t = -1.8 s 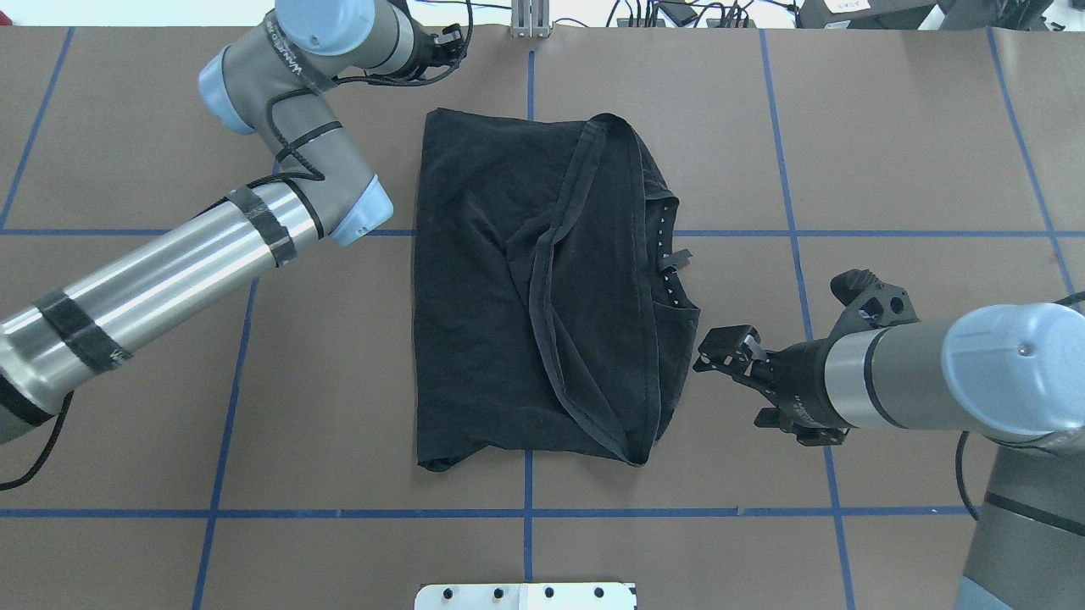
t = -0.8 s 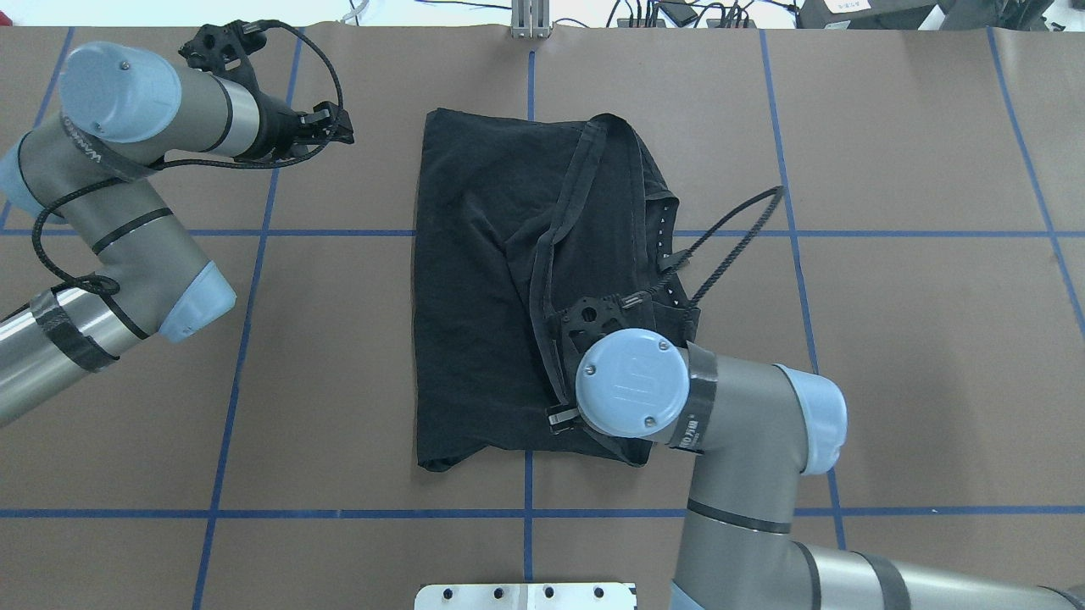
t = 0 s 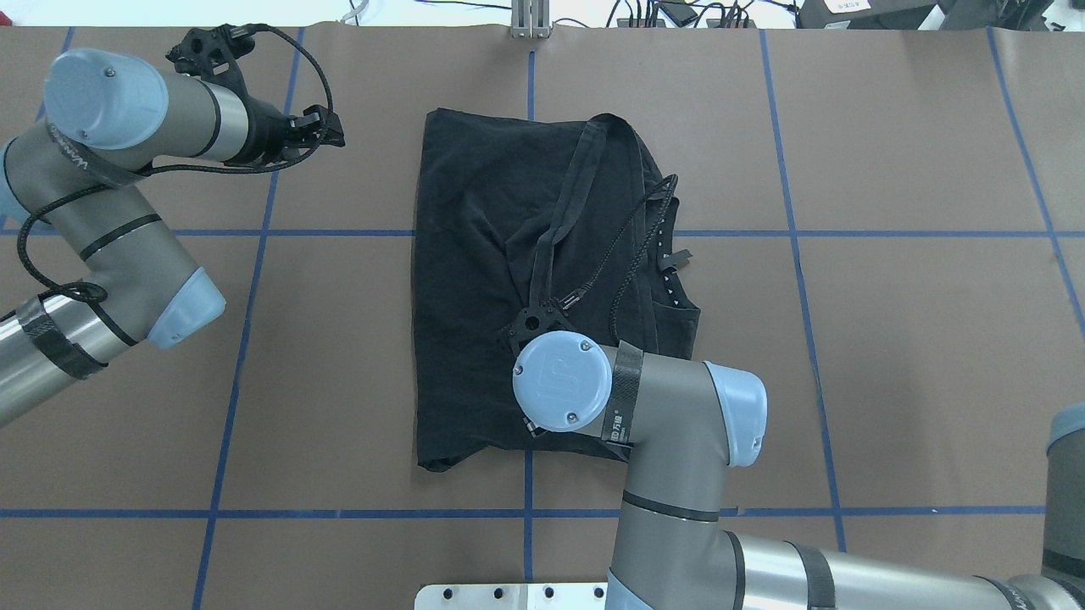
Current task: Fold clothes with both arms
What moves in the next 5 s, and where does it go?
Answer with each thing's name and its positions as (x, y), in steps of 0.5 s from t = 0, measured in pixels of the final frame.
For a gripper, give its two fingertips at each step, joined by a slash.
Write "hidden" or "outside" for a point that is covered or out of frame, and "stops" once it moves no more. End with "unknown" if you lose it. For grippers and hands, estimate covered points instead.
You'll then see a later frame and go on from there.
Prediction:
black shirt: (542, 290) (542, 290) (548, 293) (554, 296) (554, 297) (554, 297) (554, 297) (554, 297) (554, 297) (554, 295) (563, 305)
robot's left gripper: (300, 155)/(341, 141) (301, 154)/(342, 140) (302, 154)/(343, 139) (304, 153)/(345, 139) (305, 152)/(346, 138) (305, 153)/(346, 138) (305, 153)/(346, 138) (305, 153)/(346, 138) (305, 153)/(346, 138) (306, 153)/(347, 138) (323, 166)/(363, 146)
robot's right gripper: (568, 413)/(599, 394) (585, 395)/(585, 395) (615, 388)/(615, 388) (690, 412)/(690, 412) (658, 434)/(706, 426) (623, 394)/(686, 424) (634, 376)/(679, 424) (638, 382)/(679, 427) (646, 391)/(668, 416) (658, 400)/(659, 402) (674, 409)/(676, 411)

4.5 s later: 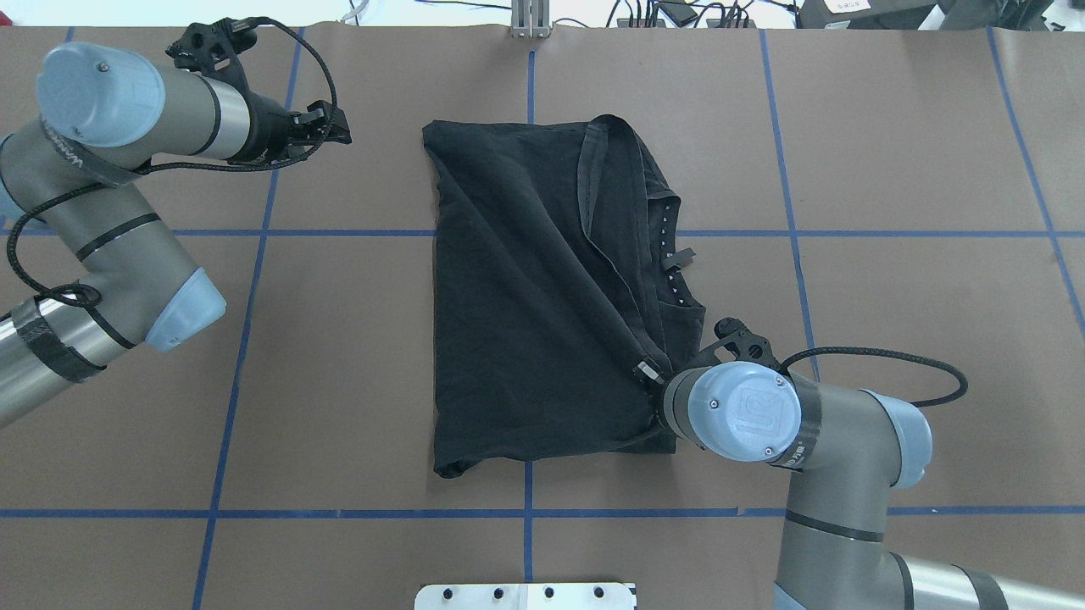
black shirt: (554, 295) (564, 306) (571, 319) (573, 324) (573, 324) (573, 324) (573, 324) (574, 325) (578, 316) (582, 292) (580, 263)
robot's left gripper: (306, 153)/(347, 138) (327, 172)/(366, 150) (401, 301)/(433, 270) (420, 421)/(452, 392) (433, 480)/(467, 453) (445, 499)/(476, 474) (459, 499)/(477, 485) (471, 487)/(473, 487) (478, 450)/(479, 449) (460, 331)/(461, 330) (485, 229)/(486, 228)
robot's right gripper: (658, 400)/(660, 402) (676, 411)/(678, 412) (683, 427)/(685, 429) (686, 432)/(688, 434) (683, 434)/(685, 435) (682, 434)/(684, 435) (684, 434)/(685, 435) (684, 432)/(685, 434) (705, 423)/(706, 425) (718, 386)/(720, 388) (701, 294)/(703, 295)

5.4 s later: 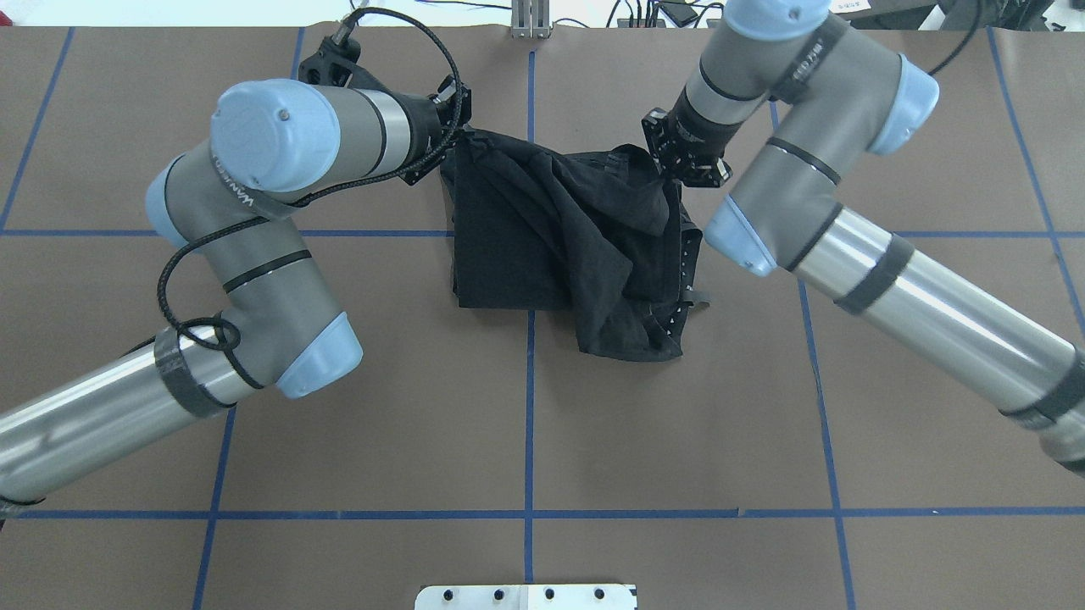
black shirt: (576, 239) (573, 214) stops
robot's left gripper: (465, 133)/(466, 132) (422, 107)/(438, 86) (410, 103)/(447, 56) (362, 114)/(404, 71) (280, 154)/(324, 117) (239, 178)/(283, 142) stops
robot's right gripper: (664, 183)/(665, 184) (644, 116)/(653, 121) (605, 87)/(647, 113) (569, 168)/(623, 201) (557, 273)/(613, 286) (553, 274)/(601, 260) (552, 269)/(594, 250) (554, 272)/(593, 253) (541, 272)/(578, 254) (542, 269)/(572, 255) (550, 269)/(576, 256)

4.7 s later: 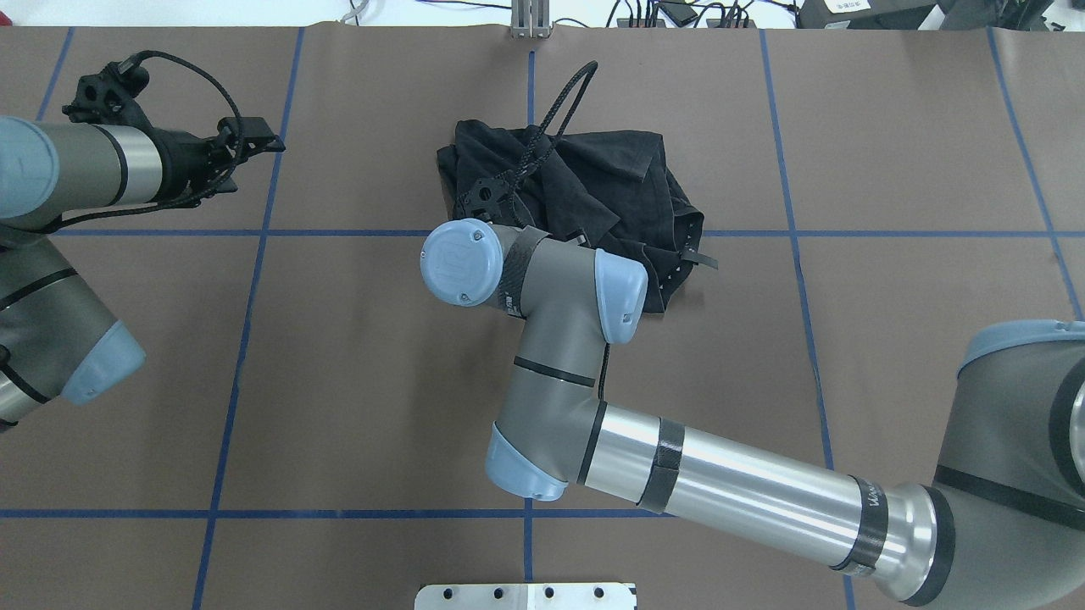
black shirt: (573, 212) (573, 212) (573, 212) (571, 209) (571, 203) (576, 197) (582, 191) (587, 186) stops
robot's left gripper: (236, 182)/(280, 146) (237, 181)/(281, 144) (239, 179)/(283, 142) (241, 178)/(285, 141) (243, 174)/(289, 135) (244, 172)/(291, 133) (243, 172)/(290, 132) (244, 172)/(291, 132) (236, 177)/(289, 149) (147, 188)/(208, 193) outside/(41, 197)
robot's right gripper: (546, 269)/(574, 255) (554, 268)/(575, 258) (569, 244)/(570, 244) (611, 172)/(612, 171) (661, 130)/(662, 129) (684, 118)/(685, 117) (663, 108)/(691, 86) (668, 139)/(718, 101) (696, 175)/(758, 150) (824, 182)/(895, 175) (988, 189)/(1067, 192)

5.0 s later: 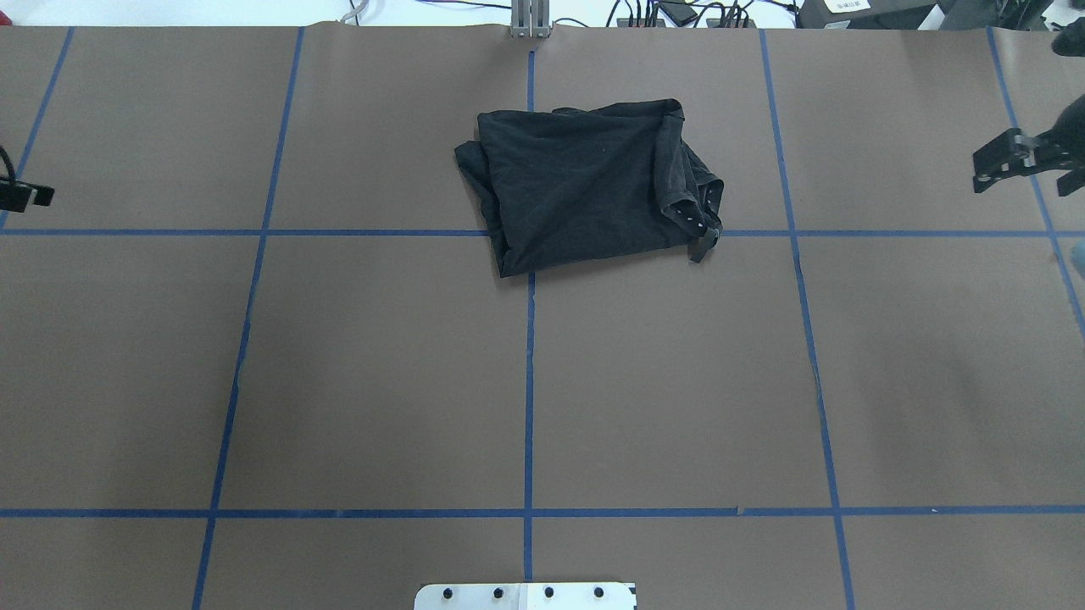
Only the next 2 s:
robot's left gripper: outside/(52, 196) outside outside outside outside
robot's right gripper: (977, 188)/(1054, 190) outside outside outside outside

